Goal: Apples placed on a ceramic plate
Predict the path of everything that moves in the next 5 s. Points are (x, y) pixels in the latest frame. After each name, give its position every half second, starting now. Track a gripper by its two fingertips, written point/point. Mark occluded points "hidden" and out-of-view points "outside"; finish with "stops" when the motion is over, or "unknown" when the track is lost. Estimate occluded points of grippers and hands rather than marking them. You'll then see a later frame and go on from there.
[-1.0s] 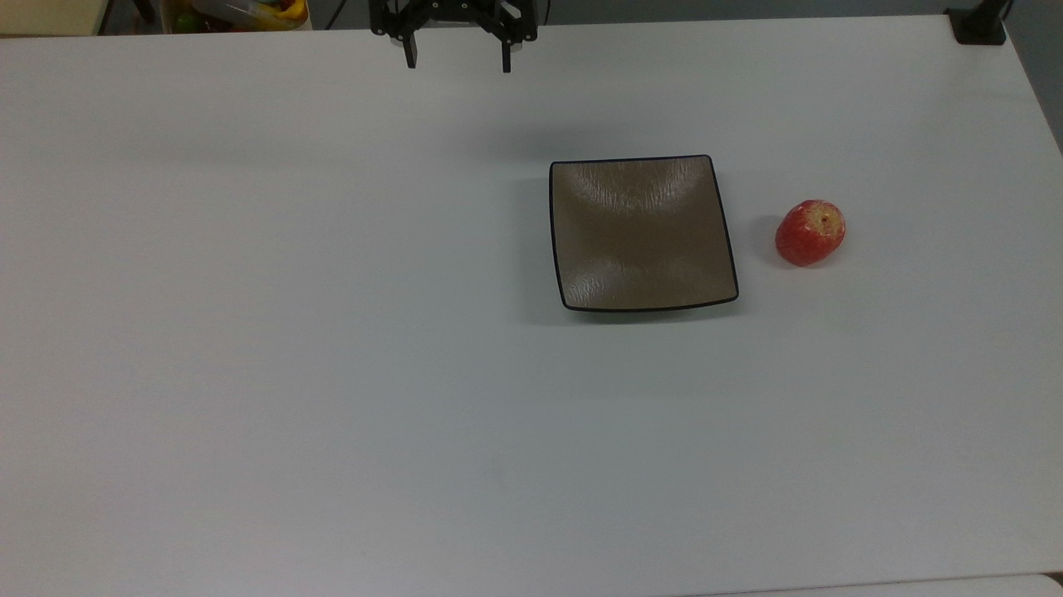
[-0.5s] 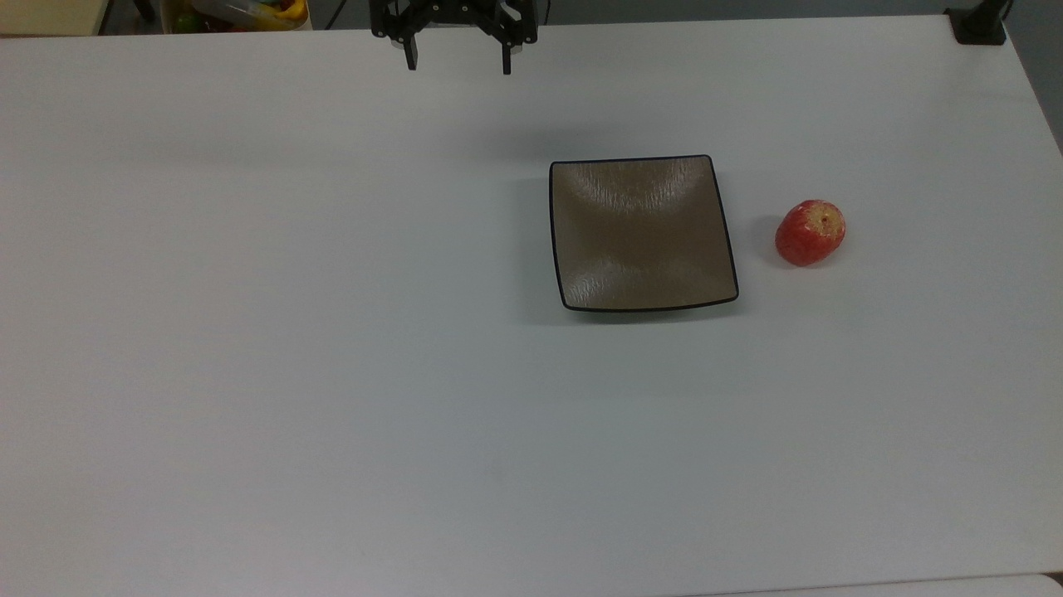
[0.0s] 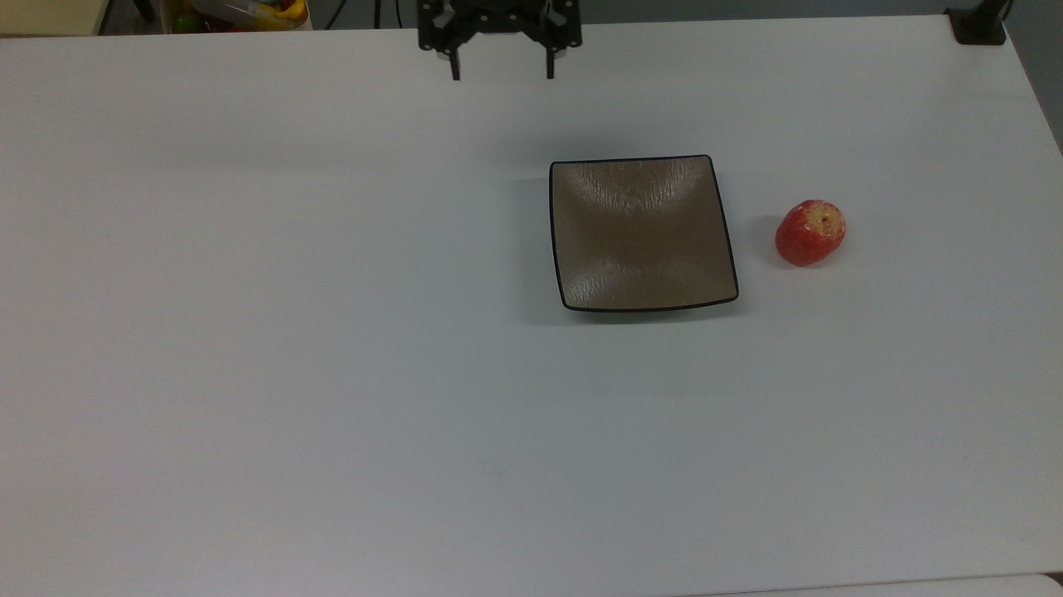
red apple: (811, 232) (811, 232) (811, 232) (811, 232) (811, 232) (811, 233) (812, 234) (818, 233) (805, 229) (729, 222) (659, 212)
gripper: (463, 75)/(548, 74) (592, 114)/(675, 98) (735, 174)/(809, 143) (804, 209)/(861, 174) (814, 230)/(864, 194) (800, 243)/(846, 209) (807, 243)/(839, 218) (813, 243)/(847, 219) (808, 230)/(849, 209) (707, 229)/(753, 213) (644, 217)/(688, 204)

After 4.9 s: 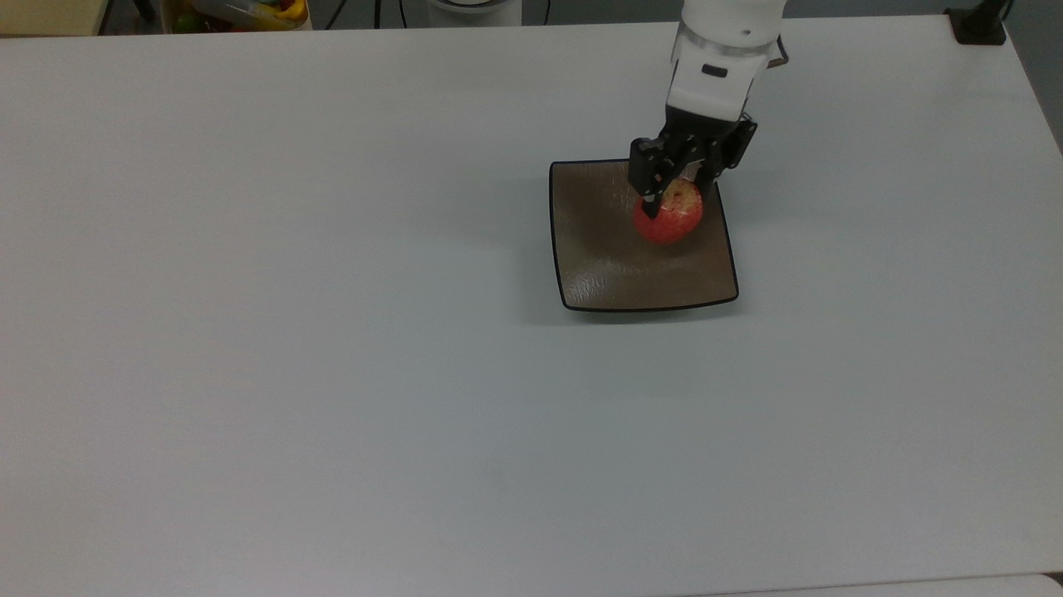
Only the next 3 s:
red apple: (668, 209) (634, 222) (626, 215) stops
gripper: (654, 213)/(698, 200) (623, 224)/(683, 206) (623, 224)/(685, 205) (594, 193)/(664, 179) (499, 95)/(582, 94) (465, 87)/(547, 80) (468, 89)/(550, 82)

